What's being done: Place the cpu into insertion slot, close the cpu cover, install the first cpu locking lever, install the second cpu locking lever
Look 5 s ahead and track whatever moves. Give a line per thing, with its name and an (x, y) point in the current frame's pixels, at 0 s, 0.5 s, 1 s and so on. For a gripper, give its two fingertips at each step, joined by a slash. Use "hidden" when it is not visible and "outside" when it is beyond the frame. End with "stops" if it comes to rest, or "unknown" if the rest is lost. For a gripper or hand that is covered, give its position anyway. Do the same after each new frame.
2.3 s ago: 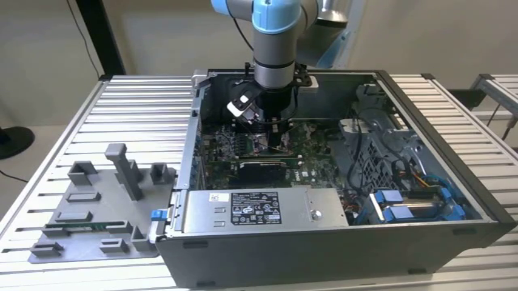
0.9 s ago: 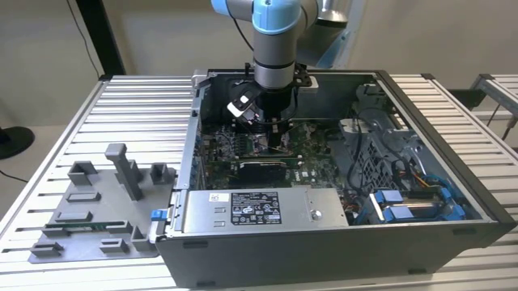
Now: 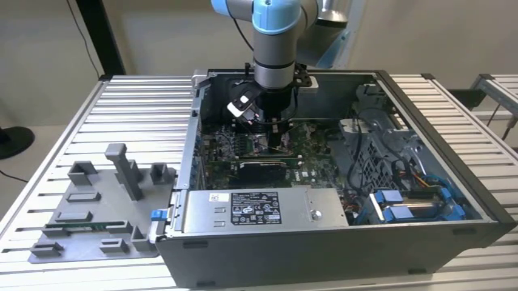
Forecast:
gripper: (271, 145)/(271, 145) (272, 150)/(270, 137) (273, 154)/(269, 129) (273, 151)/(269, 126) (274, 145)/(270, 120) (274, 138)/(270, 113) (275, 133)/(271, 109) (275, 133)/(271, 109) (275, 133)/(271, 109) (272, 125)/(272, 125) (272, 124)/(272, 124)

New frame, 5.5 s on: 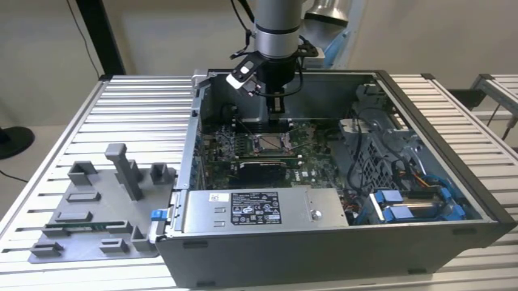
gripper: (273, 124)/(273, 124) (273, 124)/(273, 124) (280, 124)/(280, 124) (289, 124)/(289, 124) (301, 123)/(301, 123) (310, 123)/(310, 123) (314, 124)/(314, 124) (317, 125)/(317, 125) stops

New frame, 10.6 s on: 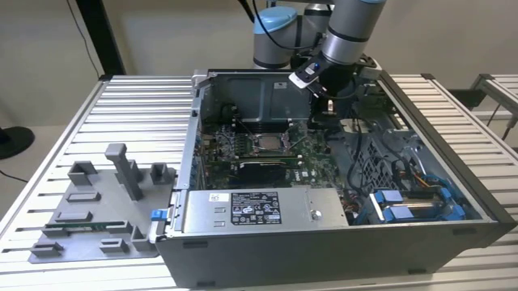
metal CPU socket cover: (297, 133) (293, 132) (289, 133) (282, 137) (275, 141) (271, 143) stops
gripper: (311, 127)/(311, 127) (307, 127)/(307, 127) (301, 128)/(301, 128) (293, 128)/(293, 128) (286, 129)/(286, 129) (285, 129)/(285, 129) (278, 129)/(278, 129) (269, 129)/(269, 129) (259, 129)/(259, 129) (250, 129)/(250, 129) (242, 129)/(242, 129)

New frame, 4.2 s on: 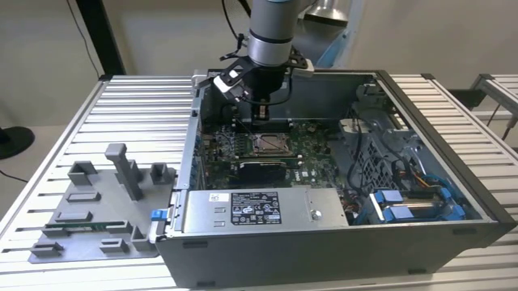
gripper: (256, 129)/(256, 129) (246, 129)/(246, 129) (239, 127)/(239, 127) (235, 124)/(235, 124) (230, 124)/(230, 124) stops

